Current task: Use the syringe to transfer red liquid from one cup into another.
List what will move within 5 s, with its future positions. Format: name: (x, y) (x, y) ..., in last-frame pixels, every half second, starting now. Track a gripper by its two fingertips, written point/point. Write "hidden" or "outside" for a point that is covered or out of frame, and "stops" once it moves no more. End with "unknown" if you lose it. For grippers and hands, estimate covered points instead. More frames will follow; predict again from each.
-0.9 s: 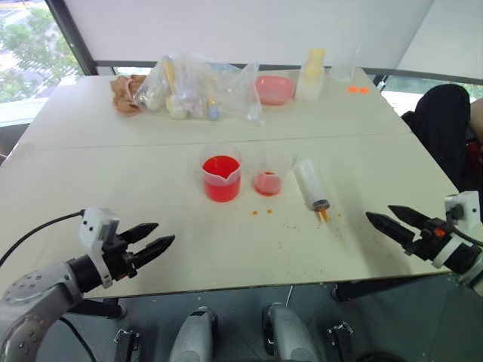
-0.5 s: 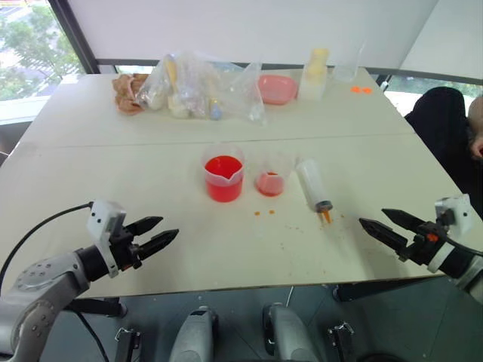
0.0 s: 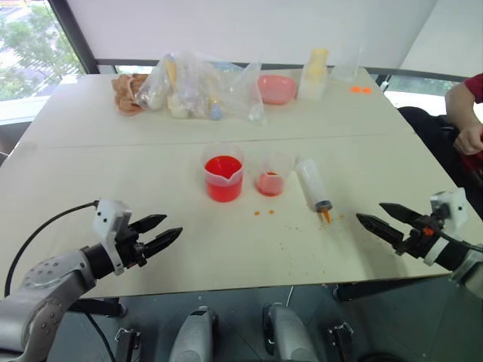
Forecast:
clear syringe with orange tip: (313, 186) (313, 186) (314, 185) (315, 184) (275, 65) (219, 87) (204, 113) (206, 119) (208, 124) (210, 129) (209, 124)
left gripper: (183, 228)/(168, 216) (169, 198)/(158, 175) (178, 199)/(168, 175) (187, 200)/(178, 175) (155, 132)/(139, 112) (150, 98)/(130, 80) (165, 85)/(147, 67) (184, 83)/(172, 67) (203, 81)/(198, 67) (205, 84)/(204, 76) (203, 75)/(203, 67)
right gripper: (355, 214)/(379, 204) (328, 168)/(349, 157) (317, 173)/(331, 164) (305, 178)/(312, 171) (266, 37)/(284, 35) (209, 82)/(232, 73) (192, 115)/(215, 105) (194, 121)/(216, 111) (197, 126)/(218, 117) (200, 131)/(219, 122) (201, 131)/(220, 123)

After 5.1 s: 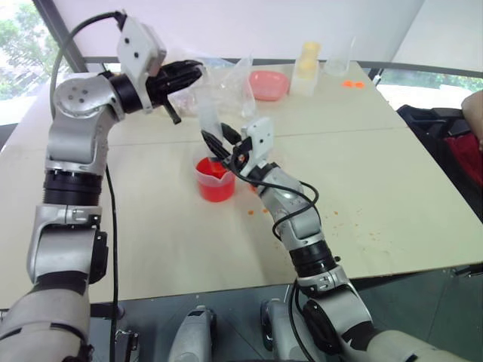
clear syringe with orange tip: (209, 122) (201, 123) (204, 104) (292, 64) (279, 94) (274, 104) (275, 108) (278, 106) (280, 103) (282, 99) (328, 78)
left gripper: (202, 72)/(202, 64) (193, 74)/(173, 47) (171, 137)/(153, 113) (182, 130)/(164, 109) (235, 75)/(218, 48) (270, 57)/(253, 24) (281, 53)/(278, 41) (284, 60)/(282, 48) (287, 73)/(280, 54) (291, 85)/(279, 60) (236, 124)/(223, 94)
right gripper: (201, 130)/(220, 123) (191, 133)/(211, 124) (195, 113)/(217, 105) (278, 60)/(306, 59) (266, 100)/(290, 99) (262, 110)/(285, 107) (264, 114)/(286, 110) (266, 112)/(289, 107) (269, 107)/(292, 101) (271, 102)/(295, 94) (317, 75)/(340, 72)

